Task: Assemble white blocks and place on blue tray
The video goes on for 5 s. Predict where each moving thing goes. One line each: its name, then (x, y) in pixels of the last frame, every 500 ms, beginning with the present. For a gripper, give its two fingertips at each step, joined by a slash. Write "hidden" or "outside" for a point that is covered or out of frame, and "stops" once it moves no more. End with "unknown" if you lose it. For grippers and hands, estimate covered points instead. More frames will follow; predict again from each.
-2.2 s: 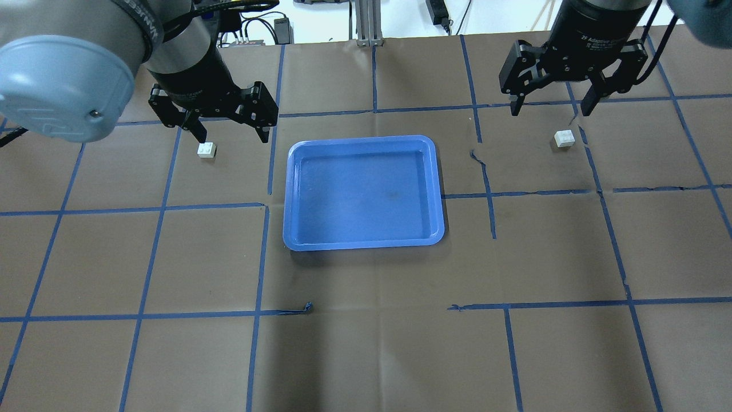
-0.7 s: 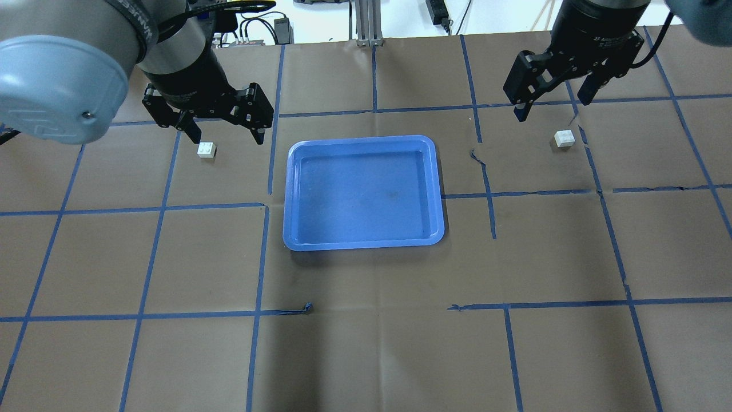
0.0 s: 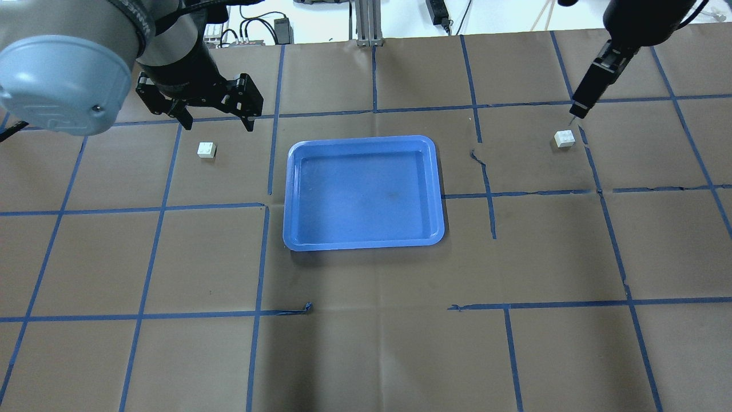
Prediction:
white block: (206, 150) (206, 150) (206, 150) (206, 150) (206, 149) (209, 146) (229, 137) hidden hidden (340, 196) (342, 202)
robot's left gripper: (194, 127)/(249, 127) (184, 107)/(230, 105) (170, 117)/(210, 119) (183, 137)/(219, 139) (195, 149)/(222, 150) (201, 146)/(214, 147) (234, 137)/(246, 141) (303, 149)/(311, 159) (329, 175)/(332, 187) (338, 190)/(340, 203) (341, 197)/(342, 210)
robot's right gripper: (576, 113)/(606, 78) (629, 100)/(624, 58) (634, 58)/(614, 21) (634, 84)/(616, 50) (608, 108)/(593, 76) (582, 134)/(568, 102) (575, 148)/(561, 117) (577, 153)/(564, 123) (574, 149)/(564, 125) (571, 145)/(565, 129) (572, 139)/(567, 127)

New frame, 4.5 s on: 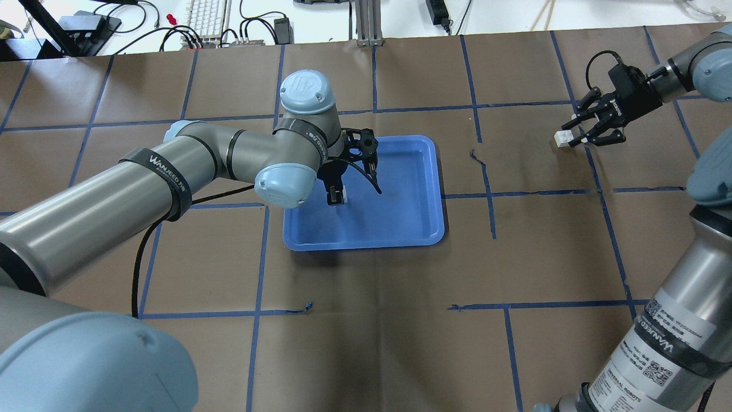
white block: (564, 138) (565, 133) (565, 116) (535, 125) (503, 135) (472, 143) (443, 151) (436, 155) (420, 159) (387, 165) (372, 181)
robot's left gripper: (338, 190)/(340, 203) (341, 197)/(342, 210) (342, 196)/(343, 212) (348, 193)/(350, 212) (346, 168)/(349, 203) (328, 152)/(333, 191) (275, 136)/(299, 174) (234, 123)/(276, 151) (204, 126)/(259, 135) (197, 130)/(254, 133) (184, 140)/(243, 144)
robot's right gripper: (571, 145)/(565, 129) (572, 139)/(567, 127) (572, 121)/(567, 109) (538, 130)/(533, 117) (507, 144)/(505, 130) (475, 147)/(473, 133) (446, 160)/(445, 145) (440, 163)/(440, 149) (427, 166)/(428, 152) (388, 172)/(389, 158) (373, 188)/(374, 174)

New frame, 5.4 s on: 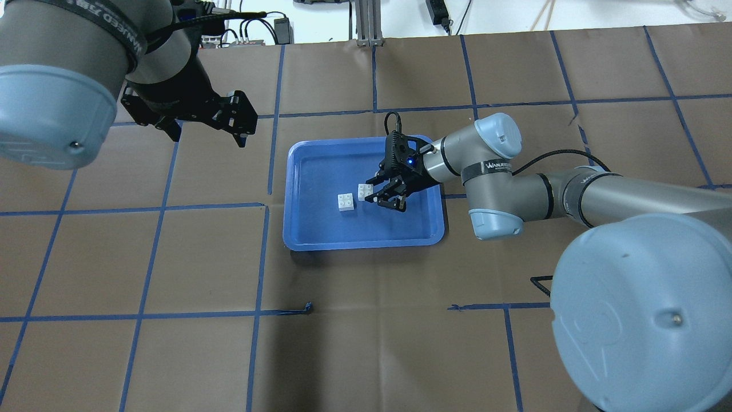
robot's right gripper: (369, 199)/(369, 185) (364, 207)/(365, 193) (363, 208)/(363, 195) (362, 208)/(363, 195) (362, 209)/(363, 195) (362, 210)/(363, 193) (362, 210)/(363, 191) (367, 198)/(372, 163) (396, 181)/(407, 148) (454, 166)/(481, 139) (485, 159)/(530, 147)

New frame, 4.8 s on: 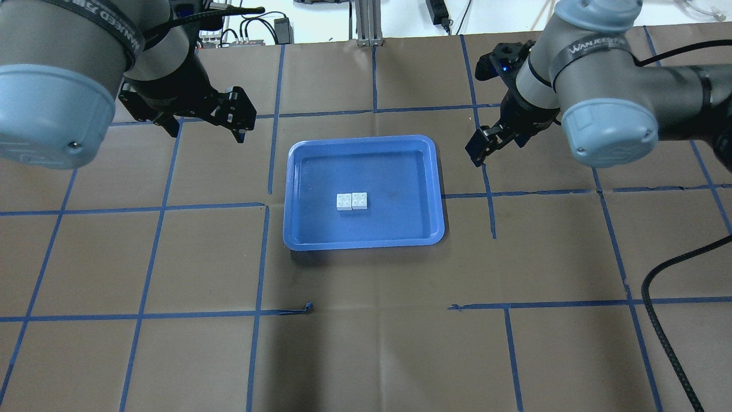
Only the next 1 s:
robot's right gripper: (476, 162)/(517, 145) (495, 144)/(549, 142) (502, 135)/(563, 139)

